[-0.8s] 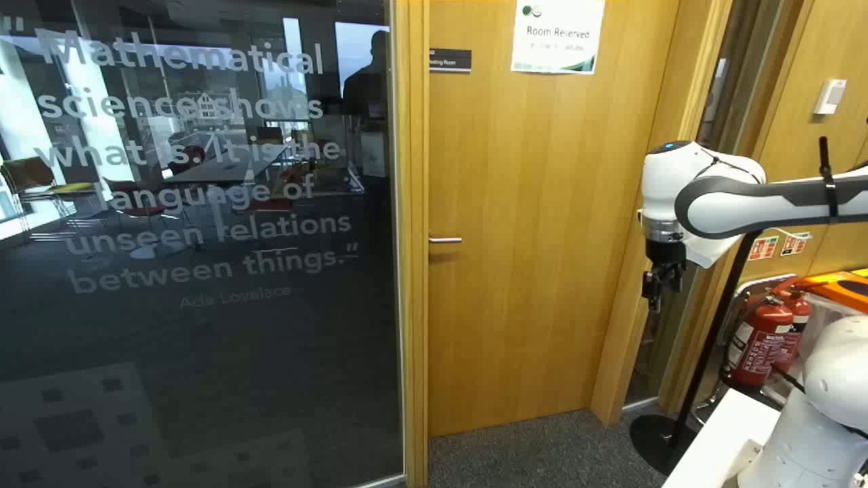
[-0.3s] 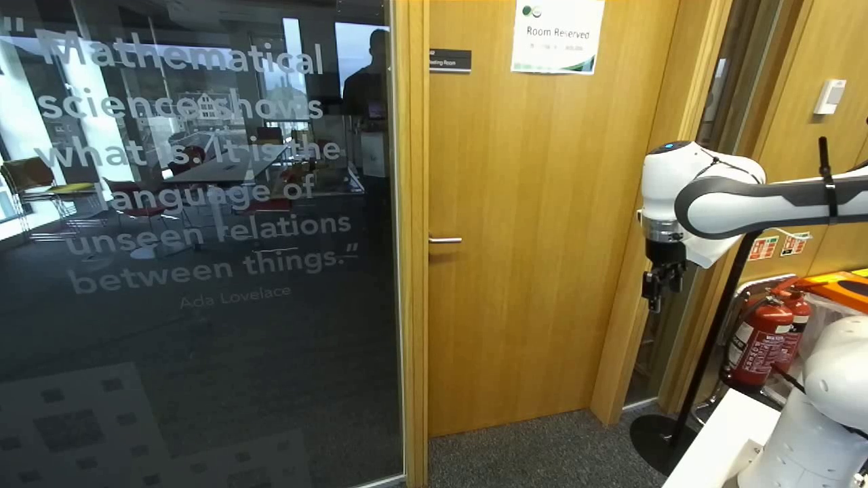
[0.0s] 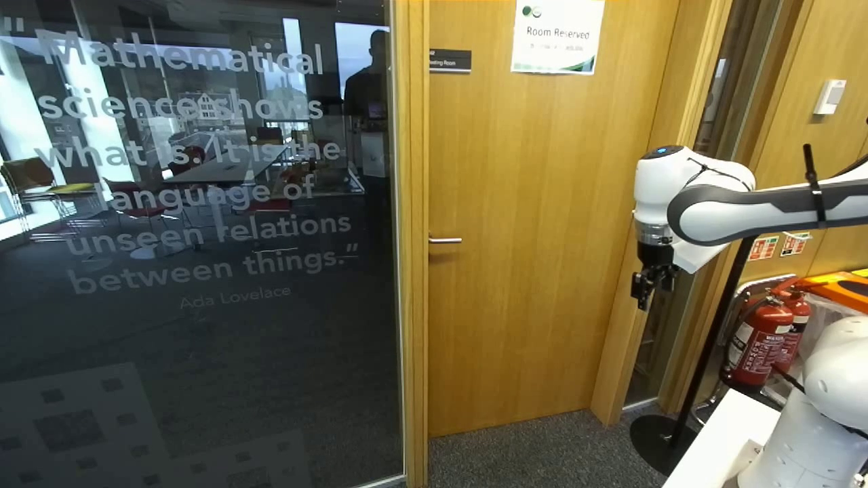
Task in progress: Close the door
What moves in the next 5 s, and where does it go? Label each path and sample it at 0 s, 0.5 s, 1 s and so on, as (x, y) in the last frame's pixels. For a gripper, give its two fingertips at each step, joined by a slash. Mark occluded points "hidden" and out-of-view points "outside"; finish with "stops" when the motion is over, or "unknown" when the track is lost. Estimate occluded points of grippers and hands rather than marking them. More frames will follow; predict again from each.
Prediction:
gripper: (666, 289)/(644, 307) (597, 296)/(570, 307) (554, 288)/(524, 288) (543, 284)/(514, 282) (531, 283)/(503, 277) (506, 270)/(484, 258) (493, 255)/(474, 242) (486, 252)/(469, 238) (481, 254)/(464, 239) (478, 255)/(461, 240) (473, 255)/(456, 239)

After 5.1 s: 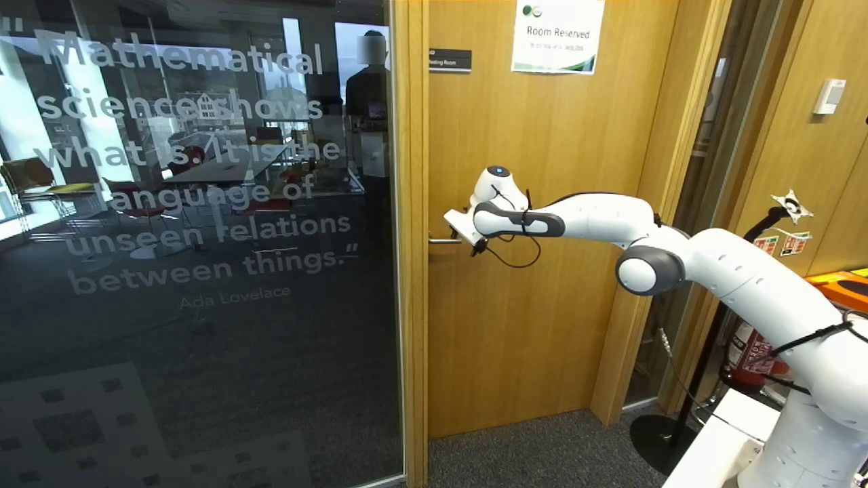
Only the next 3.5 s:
gripper: (471, 255)/(454, 239) (464, 256)/(446, 241) (463, 259)/(444, 244) (475, 260)/(454, 247) (483, 256)/(461, 245) (497, 256)/(471, 249) (507, 241)/(479, 238) (511, 232)/(483, 229)

